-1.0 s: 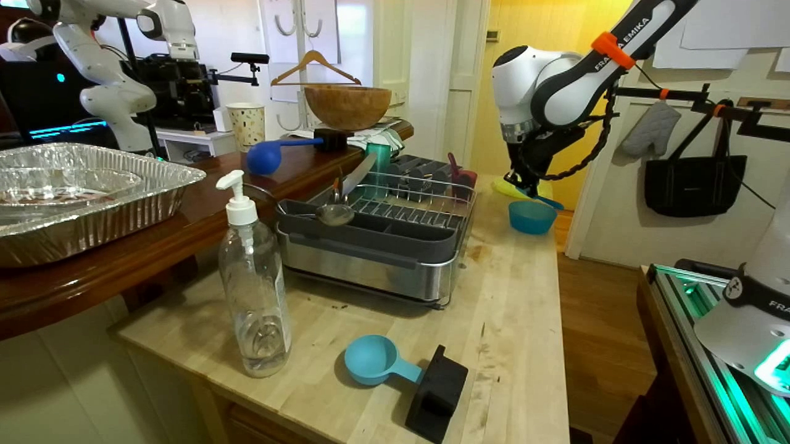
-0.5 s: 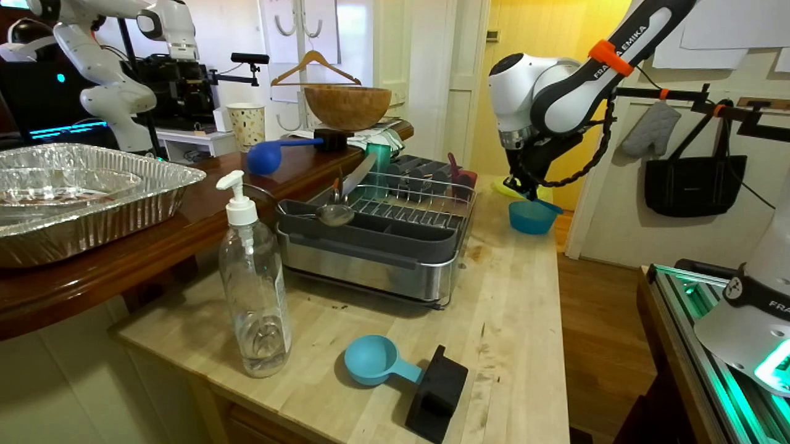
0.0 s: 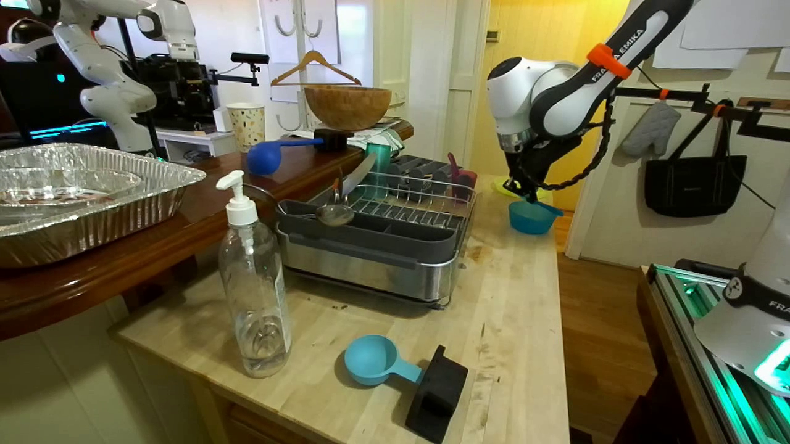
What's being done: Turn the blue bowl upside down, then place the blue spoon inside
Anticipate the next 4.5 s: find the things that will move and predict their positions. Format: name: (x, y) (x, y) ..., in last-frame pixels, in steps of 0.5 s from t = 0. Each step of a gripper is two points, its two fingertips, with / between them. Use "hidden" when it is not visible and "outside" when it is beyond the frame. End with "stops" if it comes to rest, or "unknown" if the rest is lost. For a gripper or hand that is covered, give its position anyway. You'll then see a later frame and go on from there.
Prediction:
gripper: (532, 200)/(531, 201) (531, 200)/(530, 201) (530, 200)/(528, 201) (533, 197)/(525, 203) (539, 190)/(516, 206) (537, 184)/(511, 201) (537, 178)/(509, 193) (539, 168)/(512, 179) (538, 160)/(515, 168) (539, 157)/(520, 163)

